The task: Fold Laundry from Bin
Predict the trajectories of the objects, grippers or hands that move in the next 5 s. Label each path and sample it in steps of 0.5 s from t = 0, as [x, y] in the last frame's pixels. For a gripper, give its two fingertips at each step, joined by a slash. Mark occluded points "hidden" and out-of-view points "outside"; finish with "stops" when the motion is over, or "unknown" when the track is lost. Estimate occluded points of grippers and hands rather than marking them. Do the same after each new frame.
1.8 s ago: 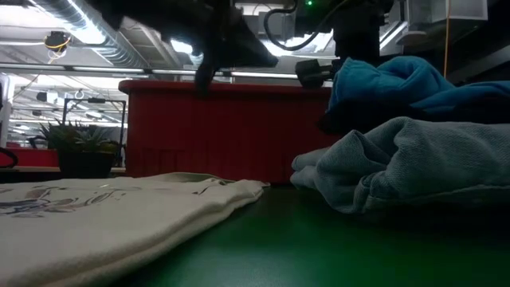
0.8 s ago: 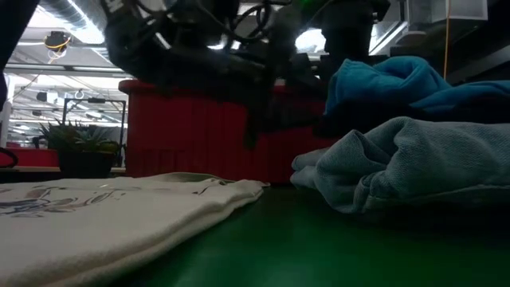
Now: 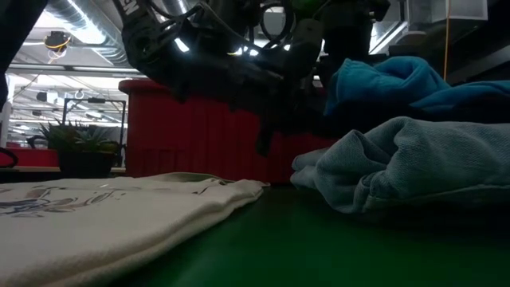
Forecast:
robot's left gripper: [347, 122]/[348, 121] [348, 122]/[349, 121] [349, 122]/[349, 121] [348, 123]/[348, 123] [341, 132]/[347, 124] [343, 126]/[351, 116] [357, 63]/[362, 51] [368, 48]/[371, 33] [369, 45]/[372, 30] [369, 45]/[372, 30] [373, 30]/[376, 14]
robot's right gripper: [337, 114]/[336, 114] [345, 115]/[335, 115] [356, 116]/[337, 117] [349, 117]/[348, 117] [396, 106]/[395, 106] [506, 85]/[506, 85] outside outside outside outside outside

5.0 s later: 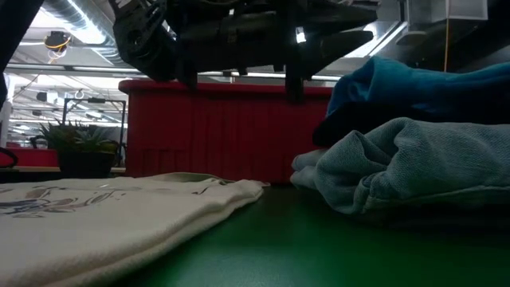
blue and black garment: [421, 96] [424, 99] [423, 99] [423, 100] [423, 104] [426, 116] [422, 109] stops
robot's left gripper: [373, 30]/[376, 14] [365, 88]/[372, 78] [343, 135]/[351, 131] [363, 73]/[370, 63] [375, 73]/[382, 61] [353, 133]/[359, 128] [346, 28]/[351, 18] outside outside outside outside
robot's right gripper: outside outside outside outside outside outside outside outside outside [288, 38]/[289, 33] [293, 56]/[295, 49]

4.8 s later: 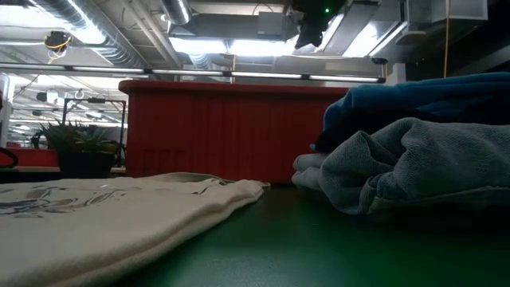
robot's left gripper: outside outside [228, 13]/[232, 8] [234, 47]/[239, 43] [234, 82]/[239, 80] [240, 73]/[245, 71] stops
robot's right gripper: [297, 44]/[299, 39] [281, 79]/[283, 71] [276, 89]/[282, 89] [299, 109]/[302, 109] [316, 118]/[317, 116] [322, 143]/[322, 142] [335, 165]/[334, 163] [334, 167]/[334, 166] [329, 156]/[329, 156] [301, 107]/[301, 107] [290, 61]/[290, 61]

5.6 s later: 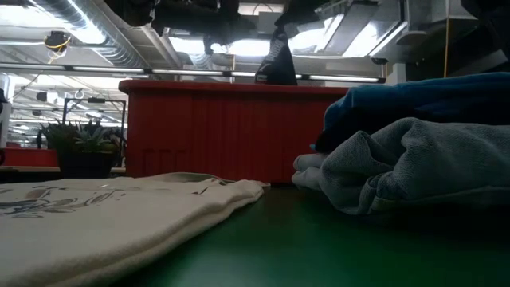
dark navy Puma shorts: [279, 99] [291, 87] [290, 81] [292, 80] [295, 80] [295, 80] [291, 80] [290, 80] [288, 72] [284, 59] [271, 43]
robot's left gripper: [251, 34]/[256, 27] [252, 26]/[257, 17] [253, 35]/[259, 27] [250, 51]/[256, 49] [247, 50]/[251, 55] [251, 67]/[256, 72] [260, 66]/[266, 71] [259, 59]/[265, 63] [267, 58]/[268, 58] [250, 13]/[250, 13] outside
robot's right gripper: [277, 21]/[277, 21] outside outside outside outside outside outside outside outside outside outside

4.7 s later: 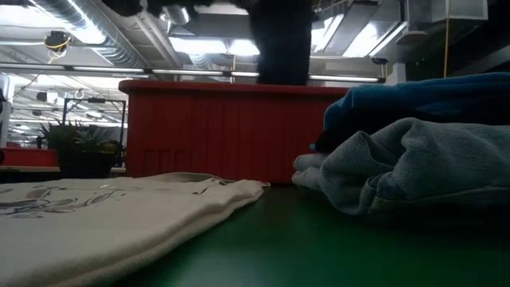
dark navy Puma shorts: [282, 54] [265, 40] [258, 42] [233, 36] [185, 21] [125, 21] [83, 53] [42, 85] [43, 96] [54, 101] [65, 107]

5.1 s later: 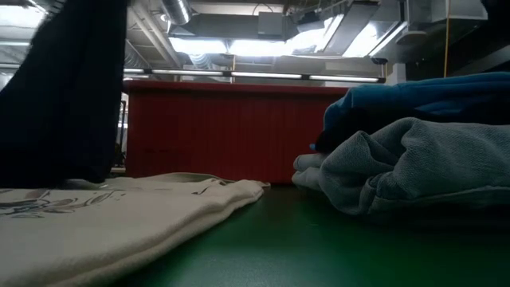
dark navy Puma shorts: [68, 108] [100, 128] [139, 146] [150, 151] [145, 150] [140, 161] stops
robot's left gripper: outside [189, 16]/[189, 16] [272, 51]/[272, 51] [303, 94]/[306, 82] [293, 69]/[297, 52] [271, 122]/[276, 108] [206, 116]/[210, 102] [115, 139]/[121, 132] [101, 148]/[109, 144] [108, 155]/[117, 146] [110, 160]/[112, 157]

